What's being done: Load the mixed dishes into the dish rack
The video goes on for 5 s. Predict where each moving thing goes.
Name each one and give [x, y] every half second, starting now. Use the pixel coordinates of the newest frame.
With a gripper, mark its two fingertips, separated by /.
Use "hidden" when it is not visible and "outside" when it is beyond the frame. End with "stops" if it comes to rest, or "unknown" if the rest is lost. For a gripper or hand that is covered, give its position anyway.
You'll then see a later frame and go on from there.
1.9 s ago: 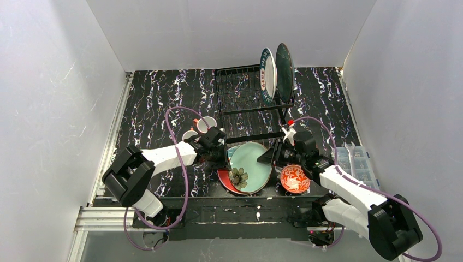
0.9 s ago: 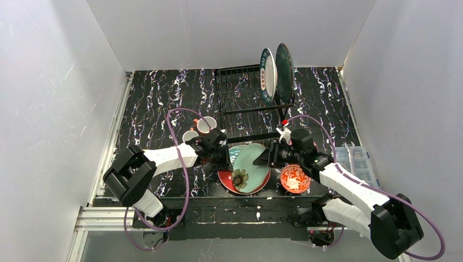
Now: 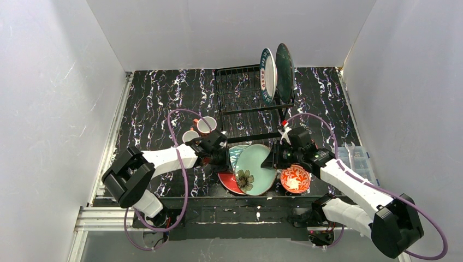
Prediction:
light green flower plate: [255, 169] [257, 162] [260, 154] [256, 141] [252, 124] [252, 97] [252, 71] [252, 62] [252, 63] [251, 65] [250, 70]
robot's left gripper: [230, 171]/[232, 171] [219, 169]/[228, 169] [209, 159]/[227, 160] [191, 150]/[213, 155] [178, 153]/[200, 160] [173, 159]/[195, 167] stops
robot's right gripper: [262, 165]/[264, 165] [263, 157]/[265, 157] [266, 148]/[269, 148] [260, 143]/[262, 142] [254, 108]/[257, 106] [255, 80]/[258, 79] [259, 60]/[262, 59] [257, 59]/[260, 58] [256, 63]/[259, 62] [255, 63]/[258, 63] [253, 67]/[256, 66]

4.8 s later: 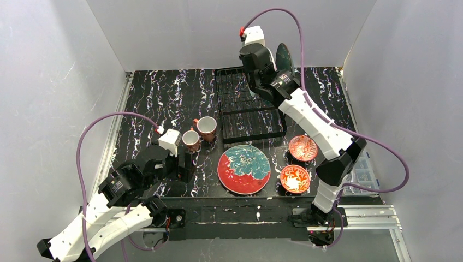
light green flower plate: [251, 67] [249, 71] [249, 74] stops
robot's left gripper: [174, 159]/[196, 167] [174, 159]/[196, 167] [174, 159]/[196, 167] [175, 159]/[196, 167] [175, 159]/[196, 167] [175, 159]/[197, 167] [177, 159]/[199, 166] [184, 166]/[206, 169] [194, 173]/[214, 171] [208, 173]/[220, 170] [215, 172]/[221, 170]
robot's right gripper: [254, 65]/[257, 65] [252, 67]/[256, 67] [252, 69]/[255, 69] [253, 75]/[256, 74] [251, 79]/[256, 78] [246, 83]/[258, 80] [253, 92]/[267, 89] [263, 121]/[276, 117] [263, 143]/[275, 139] [261, 150]/[272, 146] [262, 151]/[273, 147]

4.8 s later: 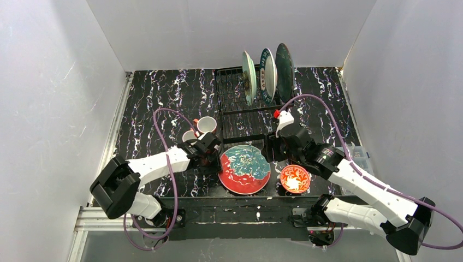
robot's left gripper: [215, 172]/[221, 171] [217, 171]/[219, 171] [213, 173]/[215, 172] [203, 180]/[204, 180] [200, 177]/[212, 174] [206, 176]/[217, 173] [214, 173]/[217, 172] stops
robot's right gripper: [262, 151]/[273, 147] [261, 153]/[272, 149] [260, 157]/[270, 153] [259, 162]/[270, 158] [259, 162]/[270, 158] [260, 162]/[271, 158] [261, 164]/[272, 160] [260, 168]/[271, 164] [259, 169]/[271, 166] [257, 168]/[268, 165] [252, 169]/[260, 168]

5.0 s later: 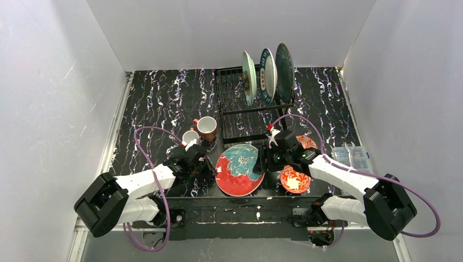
red and teal plate: [240, 170] [240, 170] [240, 170] [242, 170] [245, 170] [245, 166] [238, 154] [225, 132] [211, 111] [211, 87] [216, 69]
robot's left gripper: [214, 174]/[215, 173] [214, 173]/[215, 173] [214, 173]/[215, 173] [210, 174]/[217, 172] [195, 179]/[210, 176] [186, 164]/[207, 164] [171, 158]/[194, 160] [167, 160]/[190, 164] stops
robot's right gripper: [253, 169]/[263, 168] [251, 168]/[255, 168] [253, 167]/[253, 167] [255, 168]/[255, 168] [261, 165]/[261, 165] [262, 156]/[262, 156] [246, 155]/[246, 155] [229, 131]/[229, 131] [222, 103]/[222, 103] [226, 81]/[226, 81] [231, 64]/[231, 64]

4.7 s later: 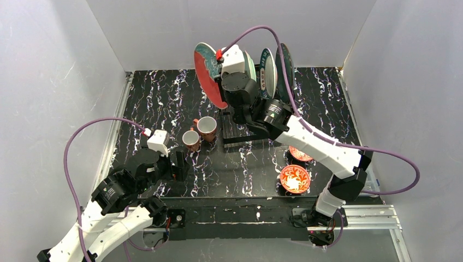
red and teal plate: [212, 75] [220, 63] [228, 53] [230, 57] [227, 66] [229, 70] [230, 73] [230, 76] stops
robot's right gripper: [226, 77]/[226, 77] [233, 62]/[233, 62] [240, 58]/[240, 58] [242, 61]/[242, 61] [240, 70]/[240, 70] [241, 74]/[241, 74] [240, 79]/[240, 79] [239, 84]/[239, 84] [232, 87]/[237, 87] [225, 90]/[236, 89] [223, 91]/[237, 90]

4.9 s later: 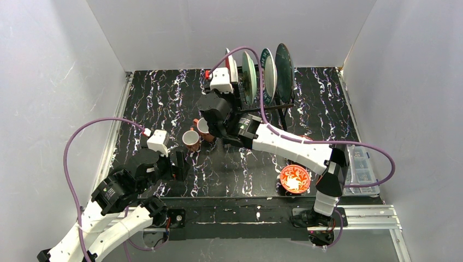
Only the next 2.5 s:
robot's left gripper: [168, 160]/[190, 164] [168, 160]/[191, 164] [166, 160]/[190, 162] [167, 159]/[190, 158] [167, 141]/[185, 139] [174, 137]/[186, 137]
robot's right gripper: [223, 91]/[236, 90] [227, 89]/[243, 87] [243, 101]/[260, 99] [250, 128]/[265, 124] [250, 144]/[262, 140] [251, 147]/[263, 142]

